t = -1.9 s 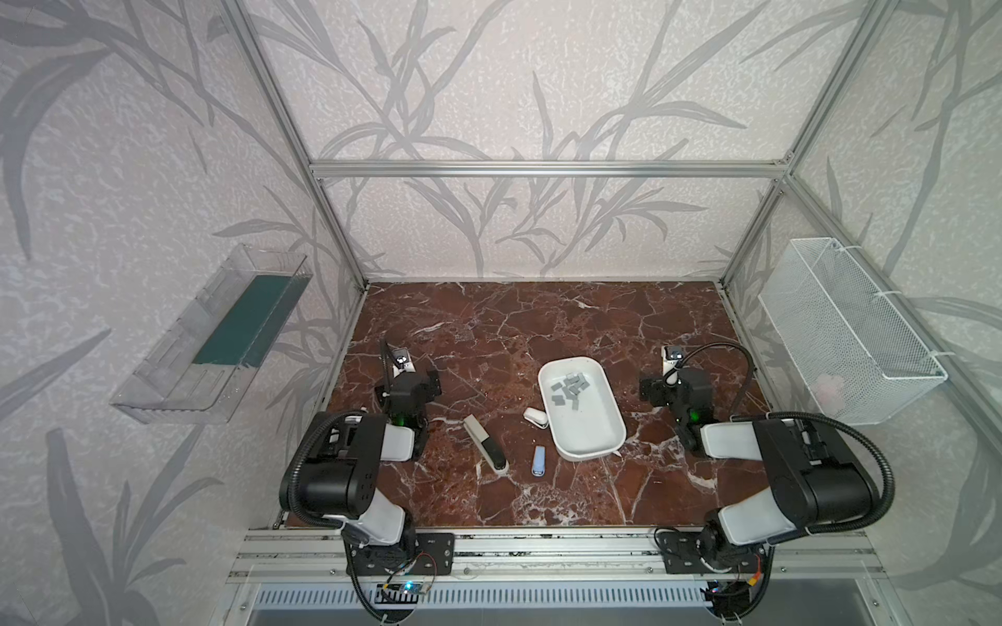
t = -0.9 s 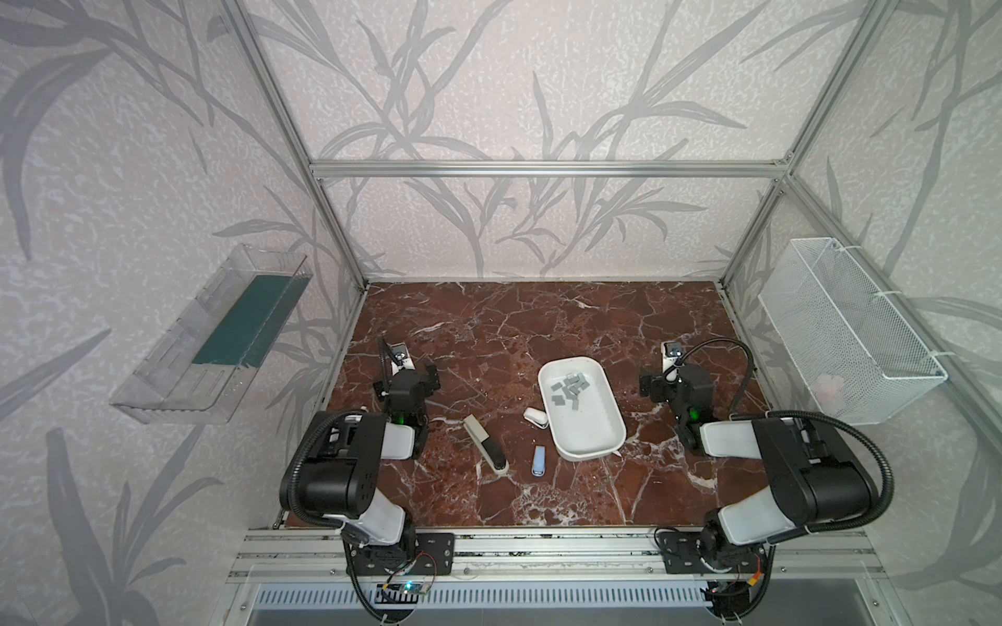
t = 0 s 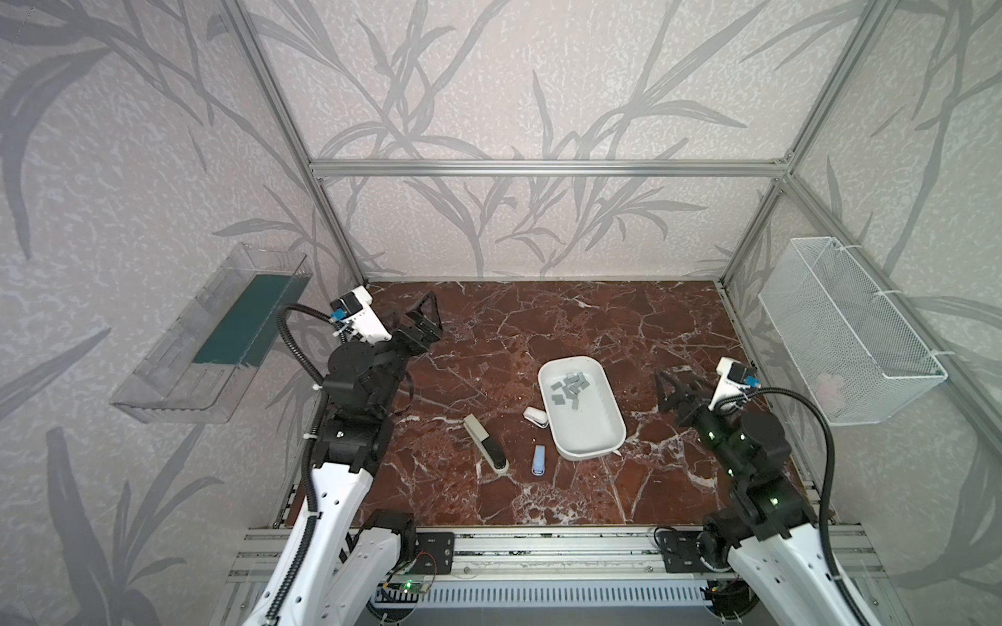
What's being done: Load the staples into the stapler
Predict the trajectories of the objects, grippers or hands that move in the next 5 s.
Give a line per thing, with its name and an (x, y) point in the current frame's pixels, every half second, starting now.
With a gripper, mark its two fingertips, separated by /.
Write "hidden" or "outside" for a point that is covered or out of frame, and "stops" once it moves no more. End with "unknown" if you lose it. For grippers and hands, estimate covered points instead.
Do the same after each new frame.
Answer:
large beige and black stapler: (485, 444) (485, 444) (485, 444) (485, 444) (485, 444) (485, 444) (485, 444) (502, 431) (514, 426) (523, 440) (525, 446)
robot's left gripper: (400, 307)/(434, 293) (471, 311)/(490, 335) (502, 419)/(492, 446) (505, 437)/(490, 459) (508, 444)/(494, 464) (507, 445)/(496, 459) (505, 447)/(499, 457) (511, 419)/(508, 431) (522, 421)/(519, 434) (529, 432)/(525, 445) (534, 442)/(529, 455)
robot's right gripper: (655, 373)/(684, 377) (621, 411)/(641, 401) (587, 426)/(609, 407) (585, 422)/(608, 403) (586, 421)/(610, 402) (587, 421)/(611, 402) (586, 422)/(609, 404) (558, 459)/(569, 434) (521, 472)/(527, 455) (539, 465)/(548, 444) (534, 462)/(540, 446)

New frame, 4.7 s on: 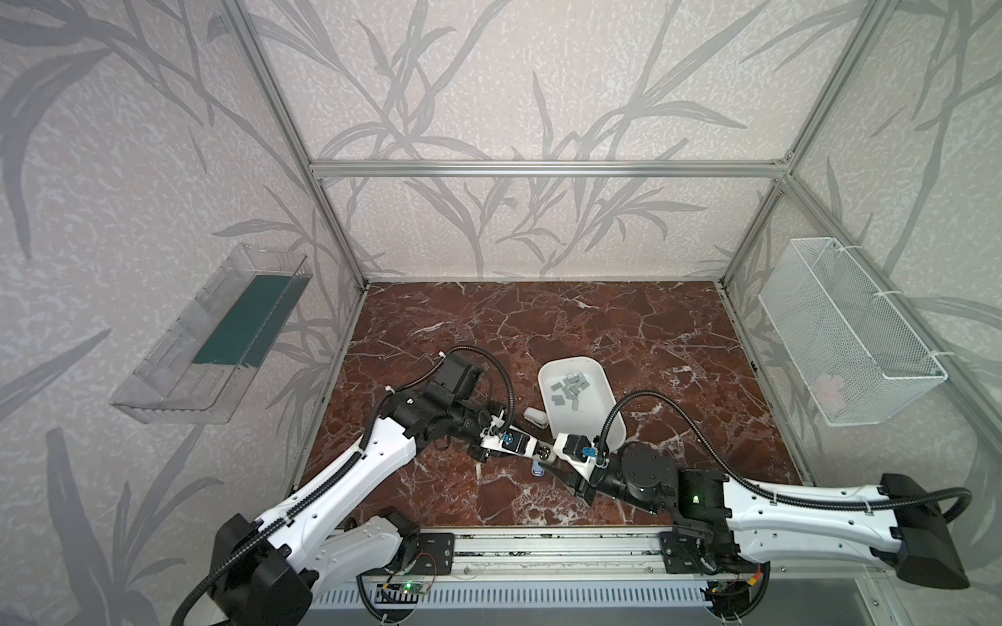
large beige and black stapler: (526, 446) (525, 447) (523, 447) (521, 447) (518, 445) (515, 440) (515, 432) (515, 424) (516, 431) (516, 438) (517, 440)
robot's left gripper: (532, 439)/(528, 451) (533, 444)/(528, 457) (531, 445)/(526, 457) (525, 444)/(521, 457) (521, 434)/(518, 447) (517, 426)/(515, 440) (510, 416)/(509, 429) (511, 414)/(510, 427) (519, 422)/(517, 436) (523, 428)/(520, 442) (523, 430)/(520, 444)
robot's right gripper: (540, 464)/(548, 444) (531, 462)/(538, 447) (532, 458)/(536, 448) (528, 456)/(530, 450) (528, 448)/(530, 442) (526, 442)/(528, 436) (550, 452)/(550, 452) (549, 463)/(555, 444) (527, 461)/(536, 437) (522, 452)/(533, 431) (524, 449)/(531, 434)

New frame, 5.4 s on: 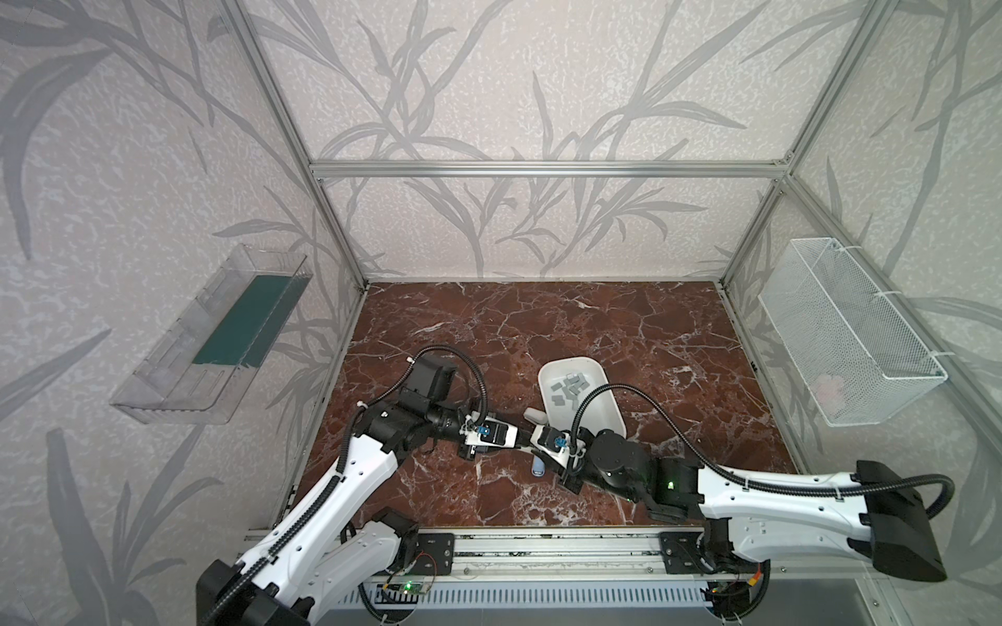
large beige and black stapler: (517, 441) (517, 443) (514, 433) (513, 419) (498, 422) (480, 440) (477, 433) (480, 423) stops
robot's left gripper: (523, 430)/(520, 444) (521, 432)/(518, 445) (509, 408)/(509, 422) (504, 390)/(507, 404) (484, 354)/(492, 366) (449, 329)/(459, 337) (448, 320)/(460, 331) (450, 321)/(463, 333) (460, 328)/(472, 341) (502, 379)/(504, 392) (515, 413)/(513, 421)
robot's right gripper: (533, 452)/(539, 438) (534, 455)/(536, 448) (539, 443)/(541, 437) (535, 436)/(538, 430) (527, 435)/(532, 430) (511, 461)/(515, 455) (497, 449)/(502, 446) (490, 450)/(496, 448) (483, 454)/(498, 450) (512, 429)/(532, 425) (551, 407)/(580, 404)

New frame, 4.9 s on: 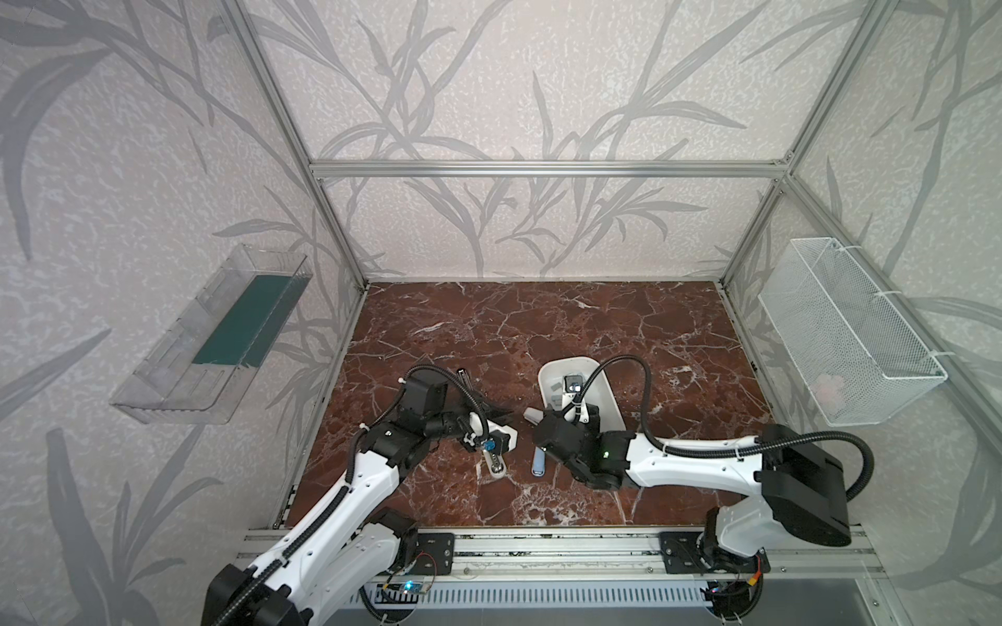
white tray of staples: (581, 407) (581, 407) (591, 402) (598, 398) stops
robot's left gripper: (513, 411)/(512, 419) (518, 424)/(516, 430) (533, 448)/(528, 457) (531, 470)/(520, 480) (534, 446)/(519, 455) (538, 456)/(522, 462) (546, 457)/(529, 462) (558, 466)/(540, 469) (555, 466)/(546, 467) (563, 456)/(554, 459) (552, 403)/(549, 413)
robot's right gripper: (549, 406)/(578, 404) (539, 414)/(563, 408) (559, 413)/(575, 410) (568, 409)/(584, 408) (570, 406)/(590, 404) (582, 400)/(603, 400) (581, 401)/(602, 400) (580, 402)/(601, 402) (581, 402)/(602, 401) (583, 400)/(604, 400) (591, 409)/(608, 408)

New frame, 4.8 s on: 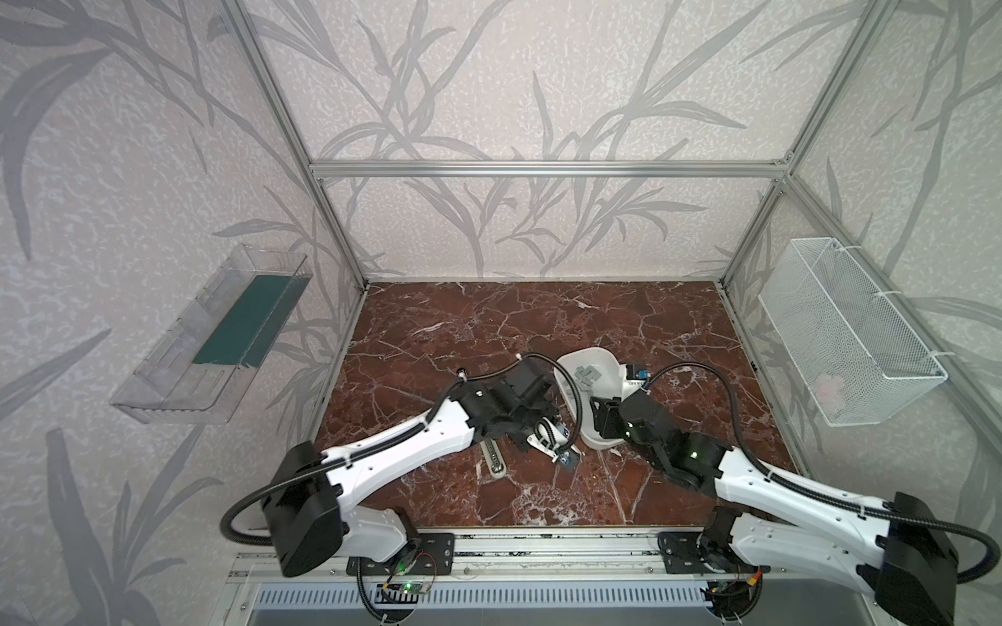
robot's left gripper: (558, 424)/(552, 432) (554, 407)/(552, 417) (553, 408)/(551, 418) (553, 412)/(551, 422) (555, 412)/(552, 427) (567, 420)/(564, 437) (566, 408)/(562, 430) (562, 419)/(561, 427) (551, 404)/(550, 414) (534, 396)/(533, 407) (536, 404)/(534, 413)
robot's right gripper: (592, 399)/(611, 400) (574, 412)/(584, 410) (559, 416)/(563, 415) (556, 416)/(558, 416) (556, 420)/(557, 419) (556, 420)/(557, 419) (557, 420)/(558, 420) (559, 422)/(560, 421) (562, 413)/(563, 413) (568, 412)/(569, 412) (572, 421)/(573, 421)

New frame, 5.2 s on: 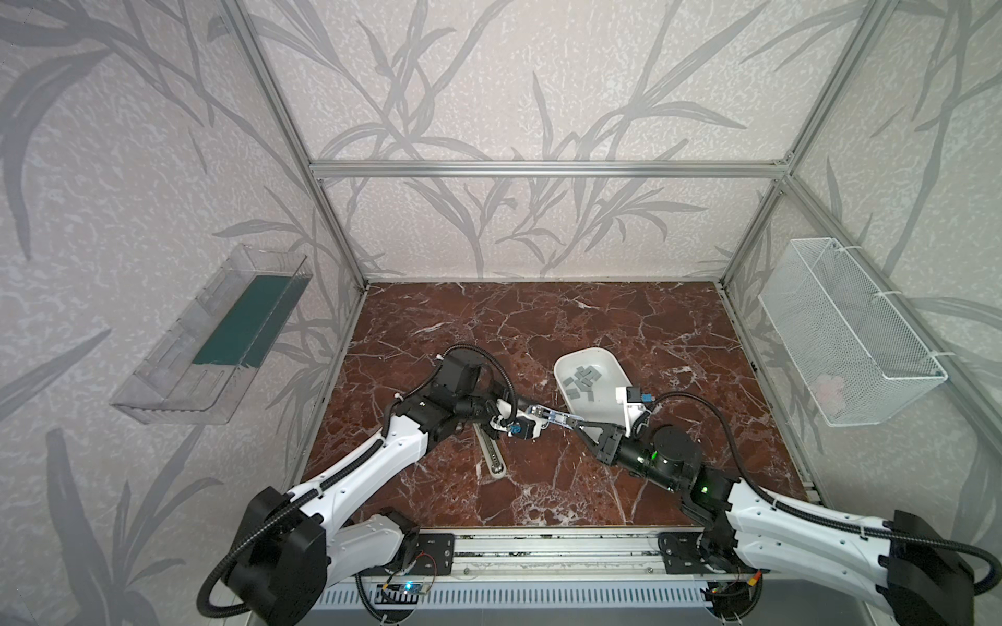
small blue stapler: (557, 418) (565, 410) (561, 428) (555, 433) (553, 436) hidden hidden hidden (517, 455) stops
robot's left gripper: (536, 402)/(533, 416) (531, 393)/(528, 412) (555, 418)/(549, 437) (555, 428)/(550, 442) (554, 429)/(550, 437) (538, 429)/(534, 437) (525, 467)/(519, 472) (530, 461)/(517, 470) (534, 438)/(520, 452) (544, 406)/(535, 424) (546, 405)/(538, 424)
robot's right gripper: (574, 423)/(575, 423) (586, 419)/(587, 420) (575, 432)/(576, 432) (553, 440)/(554, 440) (555, 438)/(558, 438) (584, 424)/(590, 424) (593, 423)/(601, 423) stops

